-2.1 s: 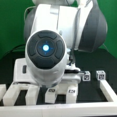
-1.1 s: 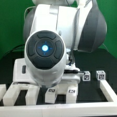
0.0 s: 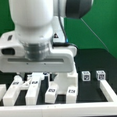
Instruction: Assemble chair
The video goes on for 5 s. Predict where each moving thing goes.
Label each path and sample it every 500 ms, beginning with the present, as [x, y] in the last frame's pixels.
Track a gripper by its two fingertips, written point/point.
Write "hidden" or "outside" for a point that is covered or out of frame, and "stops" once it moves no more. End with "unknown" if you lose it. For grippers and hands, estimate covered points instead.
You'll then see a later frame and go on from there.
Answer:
white chair back: [25, 88] [25, 88] [25, 88] [25, 88] [25, 88] [25, 88] [25, 88] [25, 88] [24, 88] [23, 87] [22, 81]
white chair seat with legs: [62, 83] [62, 83] [62, 83] [62, 83] [62, 83] [62, 83] [63, 83] [64, 83] stops
gripper: [26, 79]/[48, 79] [16, 71]/[36, 70] [11, 74]/[32, 71] [15, 79]/[35, 77] [14, 81]/[34, 80] [18, 83]/[37, 81] [20, 85]/[39, 84] [23, 89]/[41, 87] [23, 90]/[41, 89] [28, 90]/[36, 89] [28, 90]/[36, 89]

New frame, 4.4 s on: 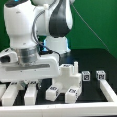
white chair back: [23, 88] [23, 82] [22, 76] [28, 63] [33, 51] [52, 50] [66, 52] [69, 55] [69, 56] [67, 56] [67, 56]
gripper: [28, 90]/[36, 89] [28, 90]/[36, 89] [28, 75]/[36, 75] [36, 66]/[45, 65] [38, 53]/[46, 53] [65, 50]/[73, 51] [69, 53]/[77, 54] [76, 56]/[84, 57] [74, 57]/[82, 57] [72, 57]/[80, 57] [72, 57]/[80, 57]

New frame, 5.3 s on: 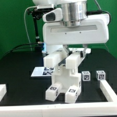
white chair back: [67, 56] [67, 56] [67, 56] [68, 59] [68, 64] [67, 66] [63, 67] [62, 68] [63, 67] stops
white chair seat with legs: [64, 83] [64, 83] [63, 83] [65, 83] [66, 83] [64, 84] [61, 84] [59, 84] [61, 79] [62, 77] [62, 77]
white cube nut with markers: [86, 76] [86, 76] [86, 76] [86, 76] [86, 76] [86, 76] [86, 76] [86, 76] [87, 78] [88, 79] [88, 79]
gripper: [72, 57]/[81, 57] [72, 57]/[81, 57] [72, 56]/[80, 56] [73, 60]/[81, 60] [73, 66]/[81, 66] [71, 67]/[80, 67] [67, 67]/[86, 67] [66, 66]/[85, 66] [65, 65]/[84, 65] [65, 59]/[84, 59] [65, 54]/[84, 53]

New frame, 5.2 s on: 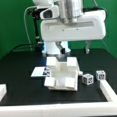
white chair back: [63, 67] [63, 67] [63, 67] [62, 68] [60, 70] stops
white chair seat with legs: [62, 77] [62, 77] [61, 78] [59, 81] [58, 84] stops
gripper: [65, 54]/[84, 53] [64, 54]/[83, 54] [55, 58]/[74, 57] [54, 64]/[73, 64] [52, 68]/[71, 68] [68, 53]/[87, 52] [80, 48]/[99, 49] [90, 51]/[107, 53] [91, 53]/[108, 55] [95, 64]/[110, 68] [96, 72]/[111, 76]

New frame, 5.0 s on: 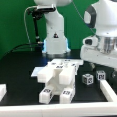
white cube nut with markers: [101, 75] [102, 76] [103, 74] [104, 73] [92, 45] [88, 43] [78, 41] [71, 50] [70, 56] [70, 58] [68, 59]
gripper: [96, 72]/[111, 76] [97, 75]/[107, 78] [99, 75]/[106, 77] [99, 74]/[106, 76] [87, 47]/[95, 48] [82, 45]/[90, 45] [70, 42]/[79, 42] [66, 52]/[75, 52] [65, 58]/[74, 58] [66, 61]/[75, 61] [60, 62]/[69, 62]

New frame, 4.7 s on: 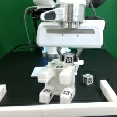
white chair back: [60, 70] [59, 70] [58, 70] [58, 70] [58, 70] [58, 70] [58, 70] [58, 70] [58, 70] [61, 70] [64, 70]
white chair seat with legs: [58, 84] [57, 85] [55, 85] [55, 85] [55, 85] [55, 85] [55, 85] [55, 85] [55, 85] [56, 85] [57, 85]
white cube nut with markers: [69, 58] [68, 60] [66, 61] [67, 62] [67, 62] stops
gripper: [64, 61]/[73, 61] [61, 63]/[70, 63] [61, 63]/[70, 63] [55, 63]/[75, 63] [55, 63]/[76, 63] [57, 60]/[77, 59] [60, 61]/[74, 60] [62, 61]/[71, 60] [62, 61]/[71, 60] [63, 61]/[70, 61] [62, 61]/[70, 61]

